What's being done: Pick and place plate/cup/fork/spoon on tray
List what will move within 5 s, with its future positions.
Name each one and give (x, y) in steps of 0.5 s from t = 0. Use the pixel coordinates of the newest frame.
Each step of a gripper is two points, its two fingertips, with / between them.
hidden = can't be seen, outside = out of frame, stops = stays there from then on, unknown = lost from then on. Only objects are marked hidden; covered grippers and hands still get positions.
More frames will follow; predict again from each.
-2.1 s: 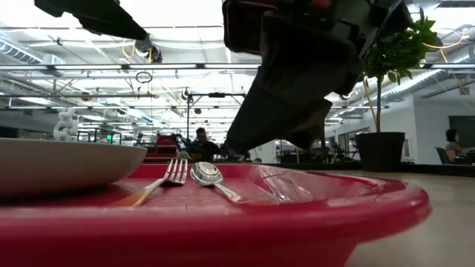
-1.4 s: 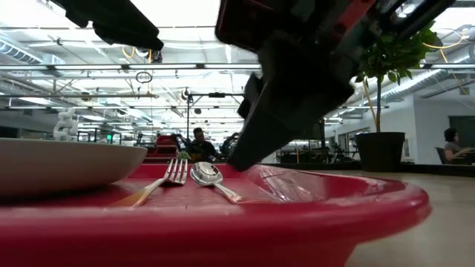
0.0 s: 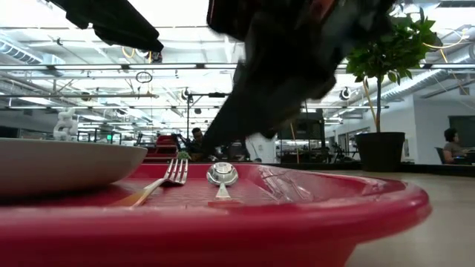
robot's left gripper: (163, 48)/(158, 38) (170, 25)/(163, 16) (164, 16)/(163, 10) (166, 45)/(165, 39) (170, 74)/(172, 70) (170, 72)/(175, 69) (170, 71)/(175, 67) (170, 71)/(175, 66) (172, 61)/(176, 53) (175, 47)/(179, 37) (176, 41)/(179, 31)
robot's right gripper: (201, 139)/(201, 139) (232, 6)/(232, 6) outside (344, 38)/(344, 38) (360, 54)/(360, 54) (366, 71)/(366, 71) (373, 61)/(373, 61) (384, 49)/(384, 49) (390, 33)/(390, 33) (388, 55)/(388, 55) (377, 59)/(377, 59)

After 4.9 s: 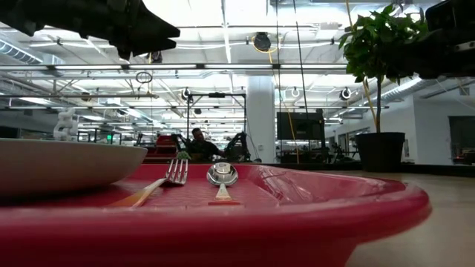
robot's left gripper: (176, 43)/(179, 33) (176, 36)/(180, 26) (176, 36)/(175, 29) (162, 50)/(162, 49) (135, 77)/(135, 77) (126, 53)/(126, 53) (117, 50)/(117, 50) (109, 55)/(108, 55) stops
robot's right gripper: (380, 59)/(380, 59) (378, 66)/(378, 66) (375, 69)/(375, 69) stops

